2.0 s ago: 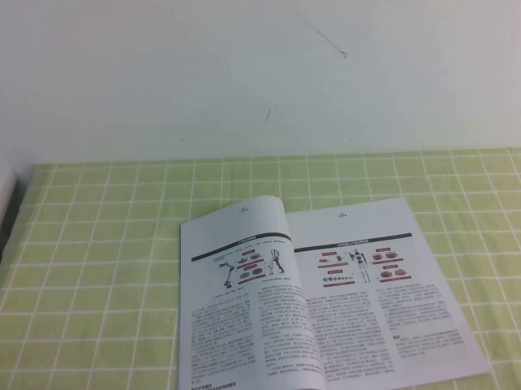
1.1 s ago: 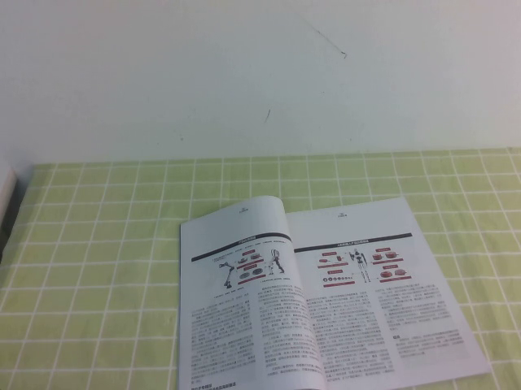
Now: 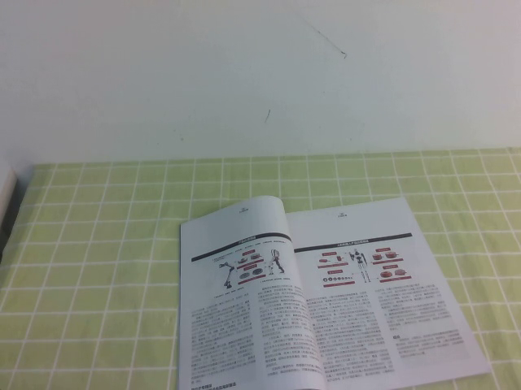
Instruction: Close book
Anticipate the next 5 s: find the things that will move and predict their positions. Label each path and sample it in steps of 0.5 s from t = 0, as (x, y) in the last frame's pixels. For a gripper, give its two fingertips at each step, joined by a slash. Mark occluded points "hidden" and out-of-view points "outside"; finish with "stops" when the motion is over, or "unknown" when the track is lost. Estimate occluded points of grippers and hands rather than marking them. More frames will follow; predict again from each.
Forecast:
left gripper: outside outside outside outside outside (69, 346)/(72, 362) (155, 311)/(155, 324) (188, 305)/(187, 317) (189, 310)/(188, 322) (202, 315)/(201, 327) (219, 312)/(218, 325)
right gripper: outside outside outside outside outside outside (473, 292)/(480, 305) (416, 313)/(424, 325) (414, 319)/(422, 331) stops

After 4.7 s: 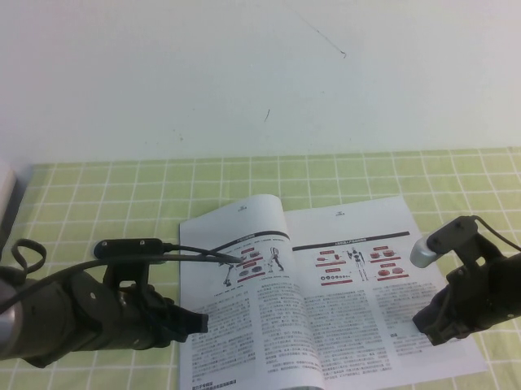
magazine with portrait cover: (321, 297) (323, 295) (325, 293) (326, 291) (325, 291) (336, 289) (357, 285) (363, 290) (366, 294) stops
left gripper: (207, 317)/(207, 329) (227, 310)/(226, 322) (247, 302)/(245, 315) (268, 295)/(264, 308) (234, 290)/(230, 303) (273, 293)/(271, 306) (327, 260)/(328, 272) (343, 242)/(353, 266) (249, 186)/(283, 229) (151, 188)/(181, 260) (197, 246)/(195, 350)
right gripper: (414, 319)/(422, 331) (413, 314)/(420, 326) (412, 310)/(419, 321) (411, 305)/(418, 317) (408, 303)/(414, 315) (406, 304)/(412, 317) (402, 307)/(408, 319) (416, 285)/(427, 307) (439, 245)/(456, 282) outside outside

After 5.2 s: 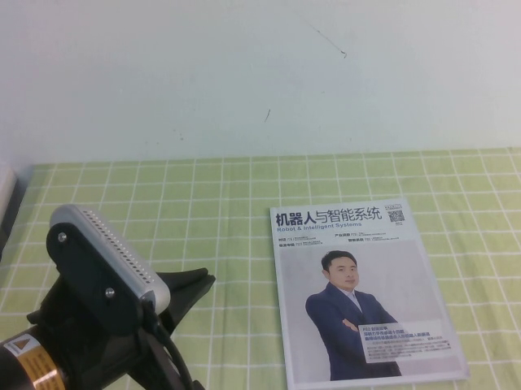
left gripper: (214, 278)/(202, 387) (213, 279)/(201, 388) (84, 309)/(61, 388) outside outside outside outside outside outside outside outside

